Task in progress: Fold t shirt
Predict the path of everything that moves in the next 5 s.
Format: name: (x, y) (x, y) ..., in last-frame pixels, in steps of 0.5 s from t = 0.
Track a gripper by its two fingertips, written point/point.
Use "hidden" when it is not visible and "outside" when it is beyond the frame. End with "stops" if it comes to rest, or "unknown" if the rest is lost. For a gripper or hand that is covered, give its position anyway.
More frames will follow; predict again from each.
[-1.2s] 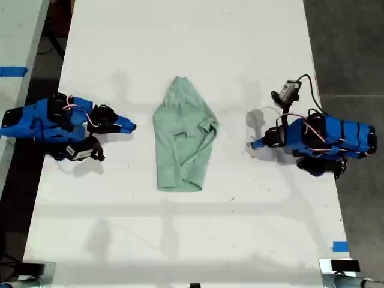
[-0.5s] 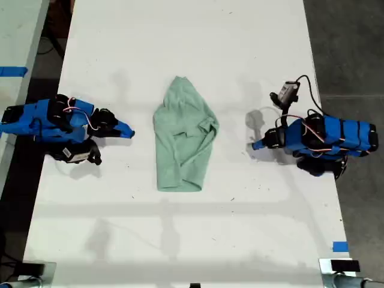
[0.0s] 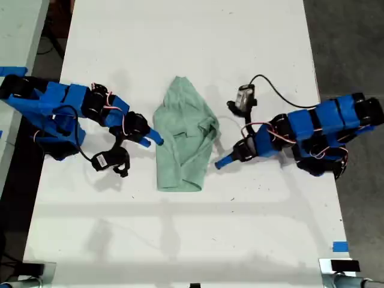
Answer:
light green t-shirt: (184, 136) (184, 136) (183, 142) (182, 148) (181, 144) (180, 140) (179, 136) stops
robot's left gripper: (156, 143)/(162, 142) (164, 168)/(175, 168) (175, 180)/(176, 180) (175, 188)/(175, 188) (168, 176)/(168, 176) (165, 121)/(170, 121) (156, 99)/(169, 99) (133, 105)/(135, 105) (134, 140)/(134, 140) (131, 147)/(132, 146) (131, 149)/(134, 149)
robot's right gripper: (229, 157)/(221, 160) (205, 173)/(193, 179) (206, 170)/(194, 176) (200, 181)/(199, 181) (188, 161)/(187, 162) (194, 111)/(192, 112) (213, 91)/(202, 94) (250, 96)/(245, 97) (259, 138)/(258, 138) (259, 147)/(258, 148) (260, 162)/(258, 163)

